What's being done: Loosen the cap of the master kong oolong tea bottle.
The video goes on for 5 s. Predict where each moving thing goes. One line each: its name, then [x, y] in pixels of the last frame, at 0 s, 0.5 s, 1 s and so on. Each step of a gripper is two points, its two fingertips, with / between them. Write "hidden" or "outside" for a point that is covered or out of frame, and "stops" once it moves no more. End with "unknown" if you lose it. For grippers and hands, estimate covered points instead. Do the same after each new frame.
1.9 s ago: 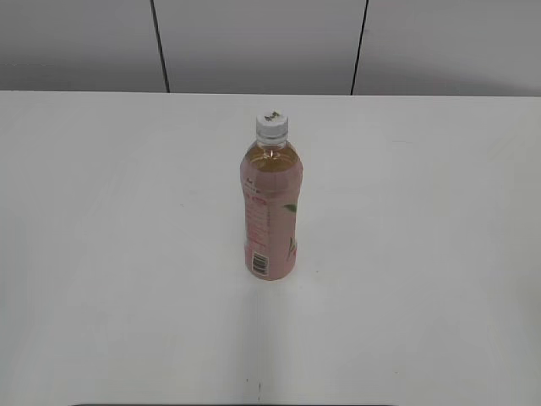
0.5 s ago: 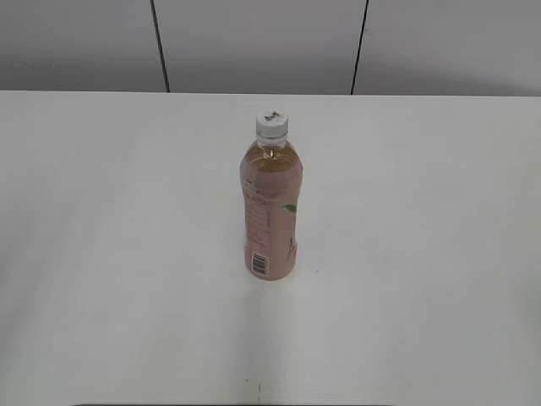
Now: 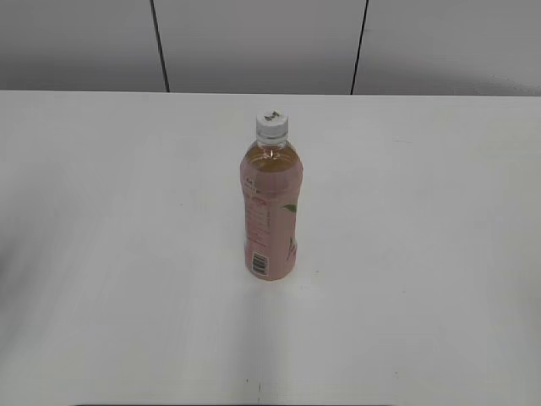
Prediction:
robot's left gripper: outside outside outside [89, 176]/[110, 182] [164, 206]/[187, 222] [207, 232]/[236, 263] [242, 197]/[270, 227] [269, 189]/[295, 219] [278, 184]/[297, 205] [283, 189]/[300, 212] [277, 180]/[294, 206]

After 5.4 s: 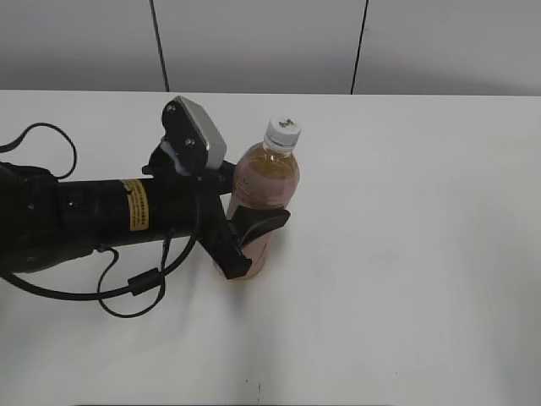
pink-labelled oolong tea bottle: [257, 205] [252, 205] [244, 204] [241, 201] [241, 200] [241, 200] [241, 200] [241, 201] [242, 204] [242, 196] [242, 195]
white bottle cap: [283, 131] [285, 136] [283, 138] [282, 135] [281, 134] [281, 134] [281, 135] [282, 137] [283, 144] [268, 130] [265, 127]
robot's left gripper: [268, 186]/[284, 213] [265, 184]/[280, 212] [260, 189]/[274, 218] [253, 183]/[267, 212] [253, 183]/[268, 212] [254, 182]/[268, 212] [254, 182]/[268, 212] [253, 183]/[267, 213] [254, 186]/[268, 216] [252, 181]/[266, 211] [251, 180]/[266, 209]
robot's right gripper: outside [494, 169]/[528, 179] [314, 120]/[354, 140] [265, 99]/[305, 124] [268, 126]/[307, 148] [269, 117]/[297, 134] [267, 125]/[295, 140] [269, 136]/[294, 147] [281, 147]/[298, 142] [277, 141]/[272, 118] [274, 136]/[253, 113]

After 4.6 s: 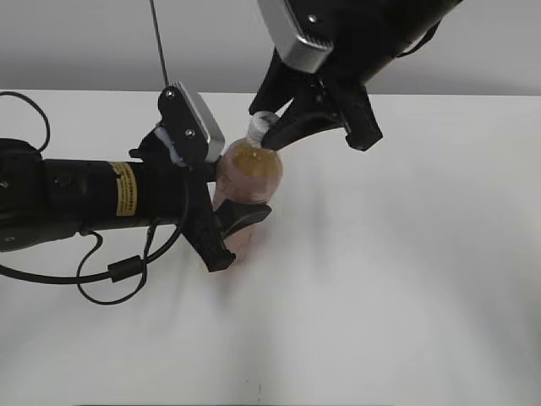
white bottle cap: [265, 126] [265, 128] [269, 129] [275, 125] stops
robot's right gripper: [271, 138]/[262, 114] [274, 135]/[252, 114] [281, 133]/[258, 117] [288, 128]/[264, 112] [308, 144]/[269, 117] [247, 75]/[231, 9] [294, 80]/[344, 94] [262, 104]/[309, 132] [254, 105]/[296, 130] [254, 116]/[295, 140] [258, 126]/[285, 141]

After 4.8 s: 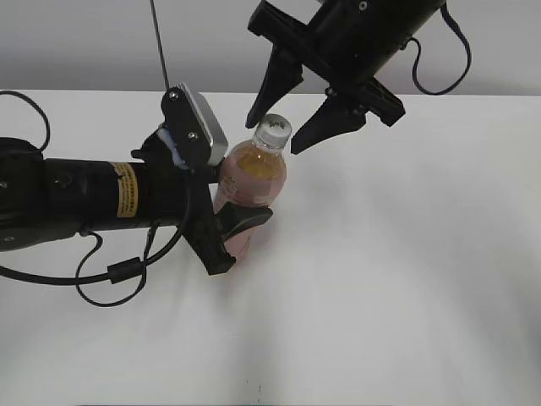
pink-labelled oolong tea bottle: [246, 196] [244, 195] [243, 194] [241, 192] [243, 189] [247, 176] [251, 161] [252, 175] [252, 193] [254, 203] [256, 206]
white bottle cap: [274, 129] [272, 127] [271, 124] [269, 121] [272, 101] [321, 110] [380, 141] [388, 187] [386, 237] [383, 260] [380, 264]
robot's left gripper: [253, 181]/[267, 210] [253, 180]/[268, 210] [253, 180]/[268, 210] [250, 178]/[265, 207] [250, 173]/[266, 200] [257, 158]/[275, 185] [257, 144]/[278, 168] [259, 166]/[279, 188] [259, 183]/[278, 204] [259, 183]/[278, 204] [264, 190]/[283, 213]
robot's right gripper: [254, 123]/[291, 144] [260, 128]/[284, 138] [267, 140]/[267, 121] [273, 137]/[254, 113] [277, 122]/[255, 98] [310, 86]/[297, 59] [368, 129]/[379, 118] [387, 223]/[402, 213] [377, 253]/[393, 246] [373, 265]/[389, 258] [368, 268]/[393, 257]

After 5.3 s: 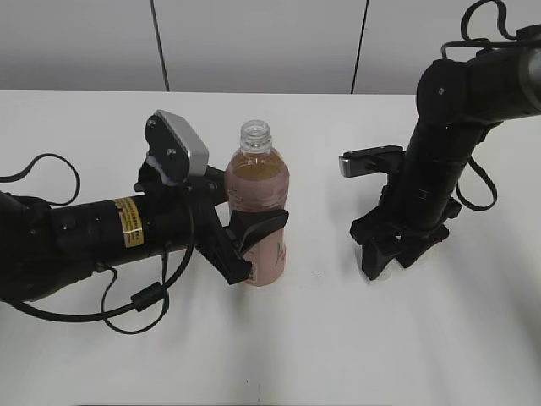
robot's left gripper: [265, 191]/[283, 215] [263, 188]/[286, 218] [261, 187]/[285, 217] [233, 189]/[257, 217] [218, 171]/[243, 202] [163, 130]/[194, 156] [23, 124]/[60, 120] outside/[31, 127] outside outside outside
robot's right gripper: [371, 274]/[398, 264] [373, 278]/[400, 268] [374, 251]/[402, 240] [376, 247]/[405, 236] [378, 250]/[406, 239] [380, 236]/[409, 225] [380, 235]/[408, 224] [386, 225]/[416, 215] [427, 219]/[461, 207] [520, 271]/outside outside

